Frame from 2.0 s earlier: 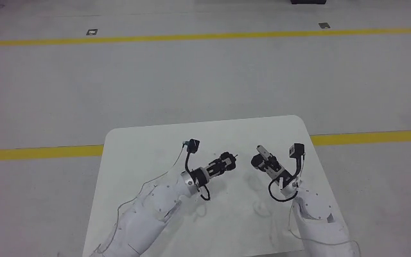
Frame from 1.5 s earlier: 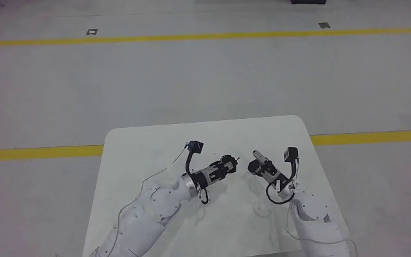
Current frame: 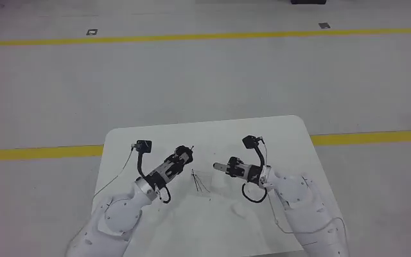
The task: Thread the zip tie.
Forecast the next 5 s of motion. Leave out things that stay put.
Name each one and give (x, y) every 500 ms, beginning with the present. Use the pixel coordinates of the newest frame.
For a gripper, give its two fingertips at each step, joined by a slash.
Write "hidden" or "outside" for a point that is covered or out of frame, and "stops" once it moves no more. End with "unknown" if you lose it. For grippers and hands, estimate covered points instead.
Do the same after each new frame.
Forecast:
black zip tie: (185, 155) (181, 156) (177, 156) stops
left gripper: (187, 154)/(188, 154) (183, 154)/(183, 155) (178, 155)/(179, 155) stops
right gripper: (214, 165)/(223, 169) (212, 166)/(222, 170) (210, 167)/(221, 170) (205, 169)/(216, 172) (195, 172)/(205, 174) (185, 176)/(196, 176) (180, 178)/(191, 178) (180, 181)/(191, 179) (185, 181)/(194, 180) (189, 182)/(198, 180) (192, 182)/(199, 180)

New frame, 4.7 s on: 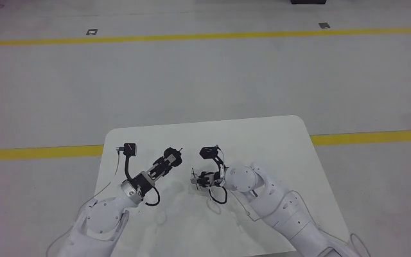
black zip tie: (195, 180) (195, 180) (195, 180) (195, 180) (195, 179) (195, 179) (196, 177) (201, 174) (208, 168) (211, 163) (215, 161)
right gripper: (191, 182)/(199, 180) (192, 182)/(199, 180) (193, 182)/(198, 181) (194, 182)/(197, 180) (194, 181)/(196, 180) (194, 179)/(196, 179) (195, 178)/(196, 178) (200, 175)/(202, 176) (206, 169)/(207, 170) (209, 164)/(210, 165) (213, 162)/(213, 164)

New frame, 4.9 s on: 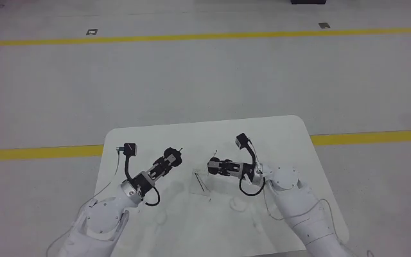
black zip tie: (174, 156) (174, 156) (174, 156) (177, 158) (181, 162) (185, 169) (191, 174) (194, 176) stops
black zip tie: (211, 163) (228, 155) (243, 148) (249, 138) (247, 135) (241, 134) (230, 143) (225, 147) (219, 149) (213, 154) (208, 157)
left gripper: (175, 155)/(176, 155) (175, 155)/(176, 155) (176, 155)/(176, 156) (179, 156)/(179, 158) (183, 160)/(184, 162) (188, 168)/(189, 170) (193, 172)/(193, 175) (195, 174)/(196, 177) stops
right gripper: (209, 164)/(210, 165) (226, 157)/(226, 158) (240, 149)/(241, 151) (246, 138)/(246, 140) (244, 135)/(244, 137) (237, 135)/(238, 137) (227, 144)/(228, 146) (222, 149)/(223, 150) (216, 151)/(217, 152) (210, 155)/(211, 156) (205, 158)/(207, 158)

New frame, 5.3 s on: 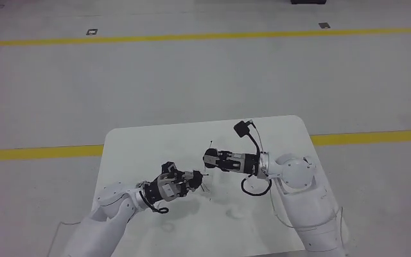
black zip tie: (195, 177) (195, 176) (195, 176) (195, 176) (193, 182) (192, 185) (192, 185) (191, 185) (188, 184) stops
left gripper: (196, 175)/(197, 178) (196, 175)/(196, 177) (196, 175)/(196, 177) (196, 175)/(196, 177) (195, 181)/(196, 183) (195, 183)/(196, 185) (196, 184)/(196, 186) (194, 184)/(195, 185) (191, 183)/(191, 185) stops

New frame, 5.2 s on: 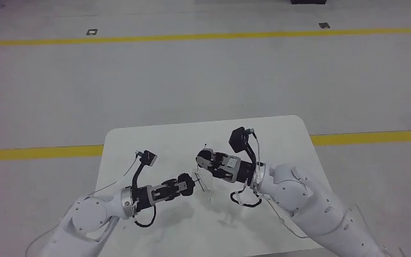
black zip tie: (200, 158) (201, 160) (202, 161) (202, 160) (201, 160) (202, 157) (210, 146) (226, 125) (247, 98) (253, 104) (254, 117)
right gripper: (197, 159)/(198, 158) (198, 162)/(200, 161) (200, 163)/(201, 162) (199, 162)/(200, 161) (198, 161)/(199, 160) (199, 158)/(200, 157) (206, 146)/(208, 146) (222, 125)/(223, 126) (244, 97)/(244, 99) (249, 103)/(250, 105) (251, 117)/(251, 119)

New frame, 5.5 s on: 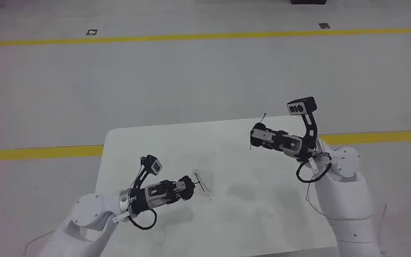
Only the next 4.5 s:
black zip tie: (186, 186) (191, 184) (195, 182) (198, 180) (200, 180) (200, 181) (199, 179) stops
black zip tie: (255, 131) (244, 141) (233, 150) (226, 154) (220, 154) (215, 159) stops
left gripper: (188, 184)/(189, 186) (193, 182)/(194, 185) (198, 180)/(198, 183) (200, 179)/(201, 182) (202, 179)/(202, 182) (202, 179)/(203, 182) (201, 177)/(202, 181) stops
right gripper: (252, 132)/(252, 134) (240, 142)/(241, 144) (230, 152)/(230, 153) (222, 156)/(224, 157) (217, 155)/(218, 156) (212, 160)/(213, 160) stops

